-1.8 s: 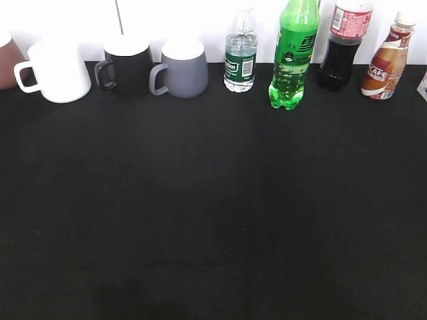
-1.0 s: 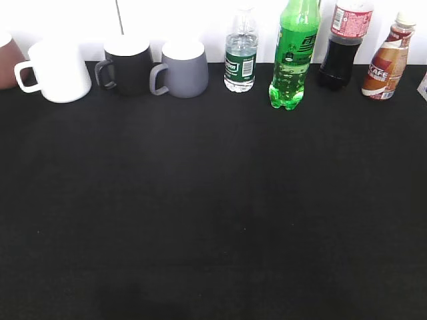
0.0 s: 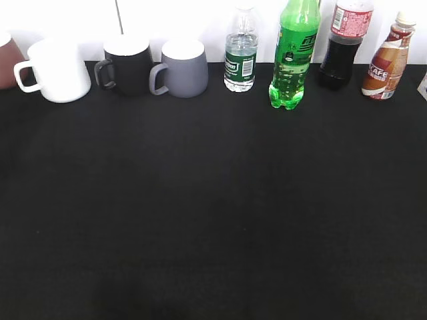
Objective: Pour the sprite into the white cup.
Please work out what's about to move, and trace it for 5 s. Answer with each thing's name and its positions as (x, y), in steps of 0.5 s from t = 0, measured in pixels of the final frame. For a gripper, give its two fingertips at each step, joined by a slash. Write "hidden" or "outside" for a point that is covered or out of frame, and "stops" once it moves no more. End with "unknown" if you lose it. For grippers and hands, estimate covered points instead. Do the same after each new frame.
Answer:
white mug: (57, 69) (57, 69) (57, 69) (57, 69) (57, 68) (57, 67) (59, 65) (64, 64) (69, 63) stops
robot's left gripper: outside outside (5, 83)/(32, 82) outside/(18, 79) outside/(21, 59) outside/(18, 81) (14, 77)/(36, 78) (11, 71)/(31, 70) (23, 60)/(41, 60) (26, 56)/(43, 56) (35, 61)/(38, 61)

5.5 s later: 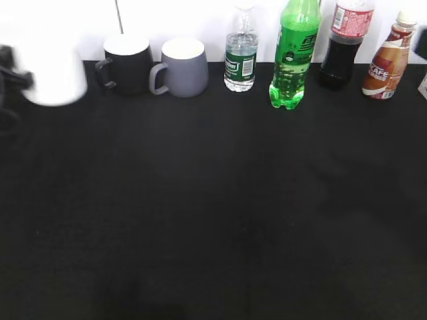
white mug: (48, 68) (6, 5) (0, 8) (0, 13) (1, 14) (3, 17) (4, 17) (4, 17) (5, 20) (7, 23) (8, 26)
robot's left gripper: (8, 46)/(11, 46) outside outside outside outside outside outside stops
robot's right gripper: (418, 50)/outside (323, 95)/(344, 78) (313, 103)/(313, 103) (340, 4)/(340, 4) outside outside (377, 10)/(377, 10) outside (312, 52)/(350, 48) (298, 66)/(331, 62) (282, 79)/(314, 76)

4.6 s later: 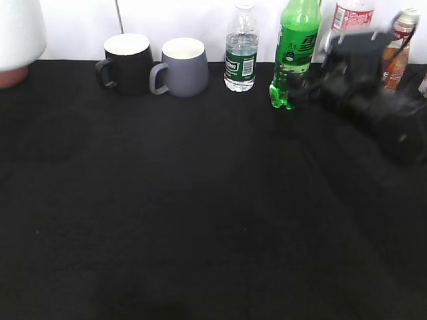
white mug: (7, 23) (8, 27) (9, 30) (10, 32) (30, 32) (94, 53) (142, 66) (160, 58) (177, 51) stops
green sprite bottle: (294, 49) (296, 49) (295, 50) (297, 49) (316, 1) (299, 14) (290, 21) (297, 13) (303, 6) hidden hidden
robot's left gripper: outside outside outside outside outside (88, 12)/(89, 13) (148, 9)/(149, 10) (174, 0)/(175, 1) (175, 9)/(176, 9) stops
robot's right gripper: (292, 81)/(325, 76) (277, 76)/(308, 73) (267, 63)/(296, 60) (271, 66)/(291, 65) outside (278, 47)/(300, 26) (278, 73)/(296, 49) (298, 68)/(312, 39) (316, 41)/(326, 7) outside outside

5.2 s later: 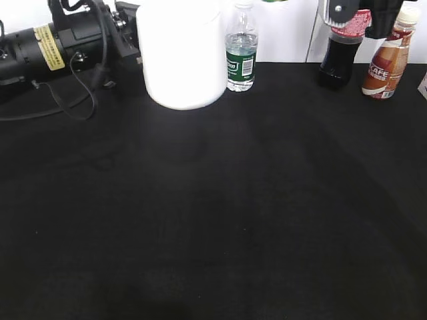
white mug: (180, 53) (180, 54) (180, 55) (180, 56) (180, 57) (181, 58) (138, 47) (47, 20) (14, 21) (31, 64) (40, 88)
green sprite bottle: (304, 0) hidden hidden hidden hidden hidden (322, 0) (323, 0) (321, 0) (317, 0) (313, 0)
robot's left gripper: (177, 12)/(178, 13) (177, 13)/(179, 14) (178, 14)/(179, 15) (178, 15)/(179, 16) (178, 15)/(179, 16) (178, 16)/(179, 17) (166, 23)/(167, 24) outside outside outside outside

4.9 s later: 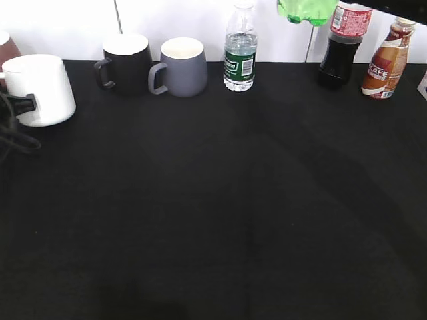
white mug: (37, 90) (53, 77) (55, 73) (56, 70) stops
green sprite bottle: (314, 0) (311, 0) (310, 0) (310, 10) (315, 44) (308, 56) (303, 52) (297, 48) (300, 47) (302, 49) (295, 49)
robot's left gripper: outside (7, 72)/(10, 71) (7, 63)/(22, 61) (2, 95)/(22, 93) outside outside outside outside outside stops
robot's right gripper: outside outside (274, 1)/outside (273, 3)/outside (280, 57)/(302, 52) (284, 71)/(305, 67) (279, 66)/(303, 64) (271, 63)/(294, 59) (273, 63)/(297, 59) (279, 59)/(308, 57) (270, 61)/(300, 52)

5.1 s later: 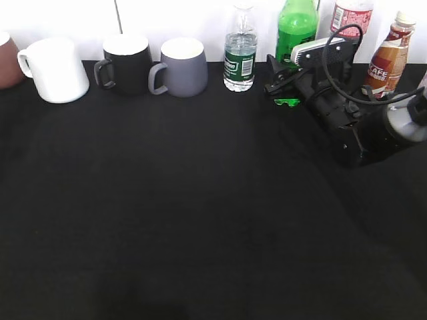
green sprite bottle: (294, 49) (305, 48) (309, 49) (305, 51) (301, 52) (298, 53) (296, 52) (293, 53) (296, 54) (301, 53) (304, 53)
robot's right gripper: (271, 61)/(301, 52) (284, 35)/(316, 31) (287, 47)/(318, 41) (288, 44)/(318, 41) (273, 47)/(302, 44) (270, 59)/(304, 49) (270, 55)/(301, 46) (278, 46)/(310, 41) (280, 52)/(313, 44) (287, 55)/(320, 48) (289, 54)/(324, 46)

